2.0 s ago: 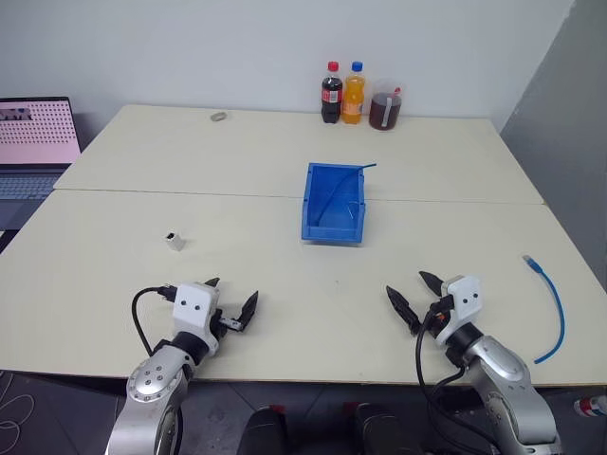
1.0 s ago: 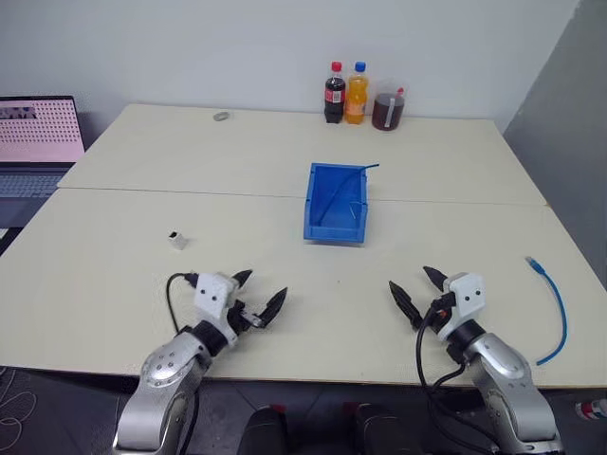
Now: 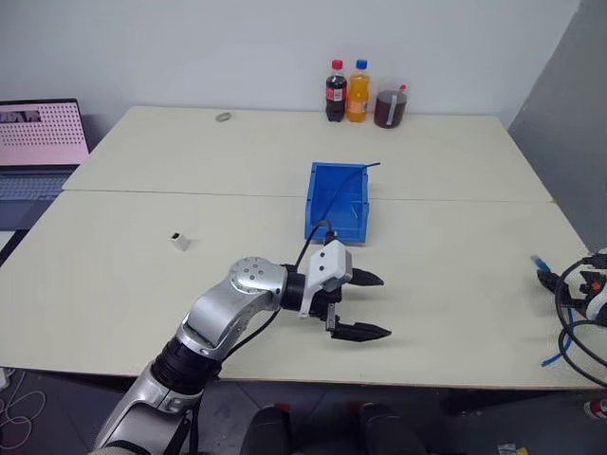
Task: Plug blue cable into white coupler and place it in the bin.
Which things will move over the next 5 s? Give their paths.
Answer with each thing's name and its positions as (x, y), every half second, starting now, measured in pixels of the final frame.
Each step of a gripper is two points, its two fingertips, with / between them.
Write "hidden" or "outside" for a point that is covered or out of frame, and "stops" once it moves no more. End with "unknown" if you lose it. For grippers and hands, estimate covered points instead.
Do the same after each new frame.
blue network cable: (566, 308) (568, 309) (546, 306) (430, 284) (394, 284) (358, 283) (358, 283) (363, 287) (382, 230) (404, 239) (409, 241)
left gripper: (384, 283)/(392, 333) (388, 287)/(393, 337) (362, 293)/(368, 342) (275, 304)/(289, 342) (276, 286)/(290, 322) (277, 268)/(292, 301) (297, 266)/(304, 294) (304, 283)/(306, 291) (320, 246)/(322, 253) (328, 258)/(330, 264) (328, 258)/(329, 264)
right gripper: (537, 270)/(575, 263) (545, 281)/(555, 277) (517, 276)/(521, 272) (383, 264)/(385, 256) (355, 283)/(359, 262) (328, 302)/(334, 267) (347, 311)/(361, 280) (348, 304)/(364, 273) (338, 308)/(353, 277) (327, 264)/(343, 245) (323, 264)/(336, 246)

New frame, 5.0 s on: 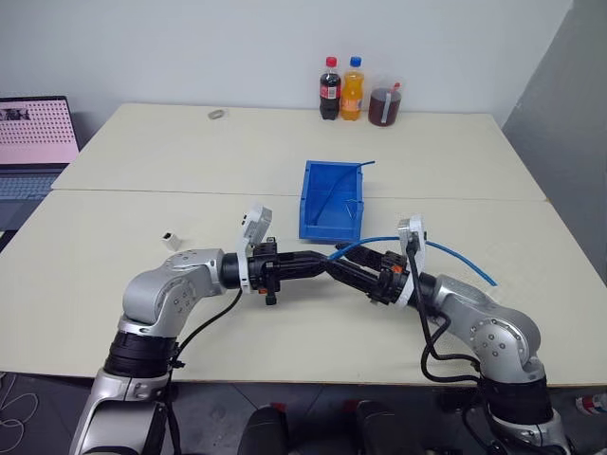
left gripper: (328, 258)/(329, 264) (330, 261)/(332, 266) (329, 252)/(334, 264) (303, 257)/(315, 280) (248, 261)/(275, 281) (175, 249)/(229, 246) (161, 244)/(205, 227) (156, 244)/(197, 223) (167, 241)/(191, 228) (174, 241)/(188, 234) (196, 252)/(210, 251)
right gripper: (323, 264)/(336, 246) (327, 256)/(329, 250) (329, 257)/(331, 251) (323, 263)/(326, 257) (322, 263)/(325, 257) (327, 263)/(330, 257) (330, 261)/(333, 255) stops

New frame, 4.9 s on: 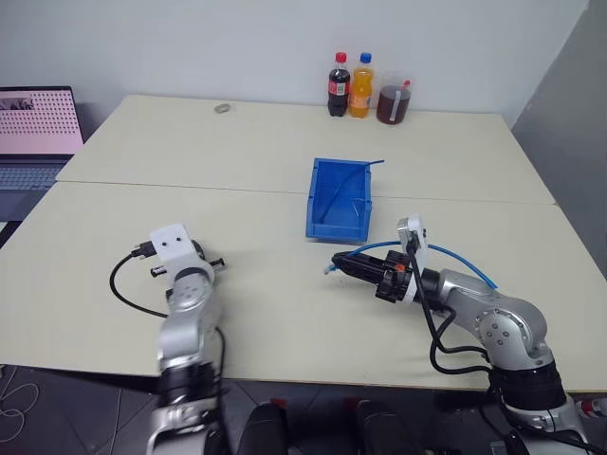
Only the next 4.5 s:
blue network cable: (410, 245) (427, 253) (422, 256) (400, 258) (396, 261) (390, 258) (381, 257) (382, 257) (397, 233) (403, 160)
white coupler: hidden (305, 274) (316, 294) (320, 299) (321, 300) (320, 300) (319, 303) (317, 303) (324, 277) (335, 203)
left gripper: (175, 249)/(190, 245) (282, 265)/(289, 276) (314, 287)/(317, 302) (319, 292)/(320, 307) (320, 292)/(321, 307) (320, 293)/(321, 307) (318, 294)/(320, 309) (314, 296)/(317, 317) (295, 249)/(307, 285) (276, 210)/(298, 246)
right gripper: (331, 261)/(334, 255) (343, 270)/(346, 264) (333, 278)/(337, 271) (319, 285)/(322, 277) (319, 290)/(322, 282) (317, 292)/(319, 283) (314, 296)/(316, 286) (314, 295)/(317, 286) (325, 265)/(327, 257) (336, 190)/(338, 184)

